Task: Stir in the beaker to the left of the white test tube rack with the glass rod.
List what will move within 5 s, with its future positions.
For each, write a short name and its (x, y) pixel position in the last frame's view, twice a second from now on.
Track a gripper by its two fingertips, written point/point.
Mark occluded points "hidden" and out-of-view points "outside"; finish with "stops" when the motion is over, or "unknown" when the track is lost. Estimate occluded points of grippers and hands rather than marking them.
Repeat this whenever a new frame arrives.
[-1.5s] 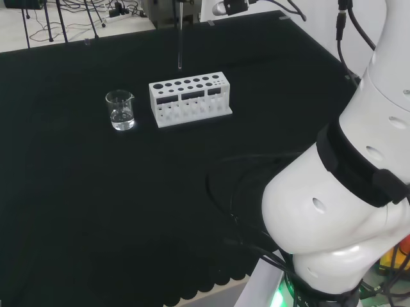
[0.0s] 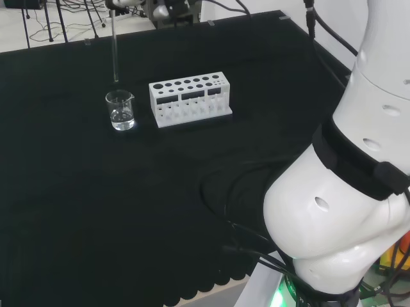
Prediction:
glass rod: (114, 42) (111, 49) (112, 60) (111, 72) (111, 82) (115, 83) (119, 84) (119, 82) (117, 78) (124, 79) (121, 83)
black robot gripper: (111, 9)/(115, 6) (107, 17)/(111, 15) (108, 28)/(112, 26) (107, 42)/(111, 39) (106, 53)/(111, 50) (110, 54)/(115, 51) (114, 55)/(119, 53) (114, 52)/(118, 50) (112, 48)/(116, 46) (119, 50)/(124, 47) (116, 54)/(121, 51)

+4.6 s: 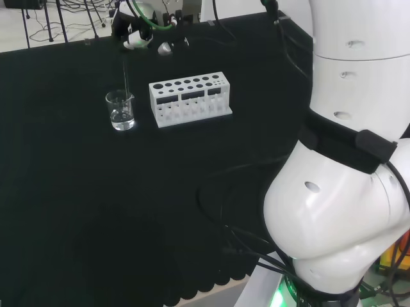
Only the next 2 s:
glass rod: (126, 80) (120, 84) (115, 82) (123, 84) (117, 82)
black robot gripper: (121, 51)/(126, 48) (115, 54)/(120, 52) (110, 53)/(114, 50) (118, 56)/(123, 53) (113, 53)/(117, 51)

